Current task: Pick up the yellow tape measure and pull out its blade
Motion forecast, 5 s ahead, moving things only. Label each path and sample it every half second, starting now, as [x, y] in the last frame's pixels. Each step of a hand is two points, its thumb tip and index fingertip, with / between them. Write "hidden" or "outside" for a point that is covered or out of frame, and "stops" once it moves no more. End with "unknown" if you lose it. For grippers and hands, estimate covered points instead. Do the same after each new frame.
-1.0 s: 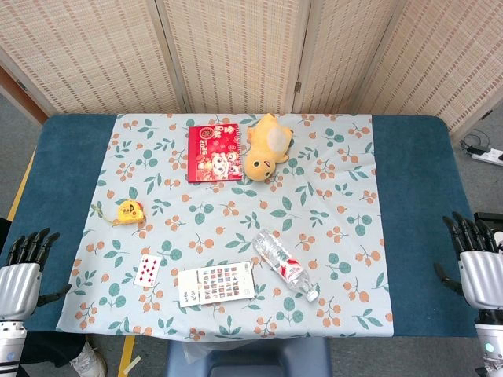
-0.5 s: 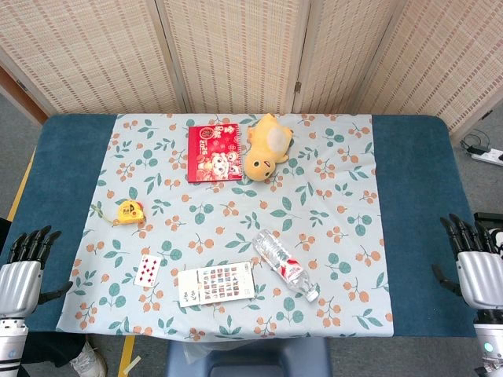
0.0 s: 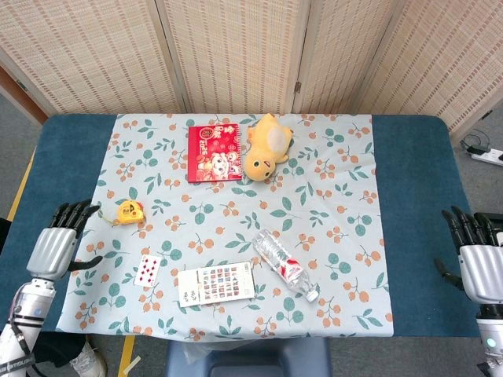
yellow tape measure: [130, 212] [130, 212] [130, 212] [131, 212] [131, 211] [141, 207] [178, 209] [208, 207] [220, 210] [229, 212] [234, 212]
left robot hand: [102, 258]/[100, 207] [120, 238]/[121, 190] [127, 231]/[127, 188] [133, 227]/[133, 192] [132, 225]/[133, 198] [142, 219]/[142, 194] [179, 223]/[182, 196] [210, 221]/[213, 193] [222, 225]/[225, 197] [230, 227]/[234, 198] [236, 228]/[239, 198]
right robot hand: [435, 258]/[442, 210] [443, 255]/[452, 206] [443, 255]/[452, 206] [444, 258]/[454, 209] [443, 258]/[453, 210] [432, 256]/[439, 207] [355, 247]/[353, 199] [293, 240]/[288, 192] [266, 229]/[260, 182] [254, 227]/[249, 181] [246, 226]/[242, 180]

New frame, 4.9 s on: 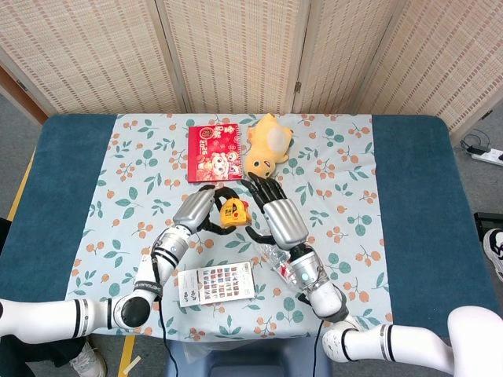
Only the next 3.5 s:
yellow tape measure: [234, 212] [233, 212] [230, 211] [229, 209] [229, 207] [227, 205] [219, 203] [193, 203]
left robot hand: [236, 228]/[239, 198] [235, 227]/[237, 198] [232, 225]/[234, 197] [232, 224]/[233, 195] [231, 222]/[233, 193] [230, 220]/[232, 192] [221, 218]/[222, 190] [195, 217]/[196, 190]
right robot hand: [246, 227]/[241, 181] [247, 220]/[244, 175] [251, 214]/[251, 167] [256, 209]/[255, 173] [257, 209]/[255, 188] [255, 211]/[257, 203] [262, 209]/[263, 205] [296, 200]/[298, 196]

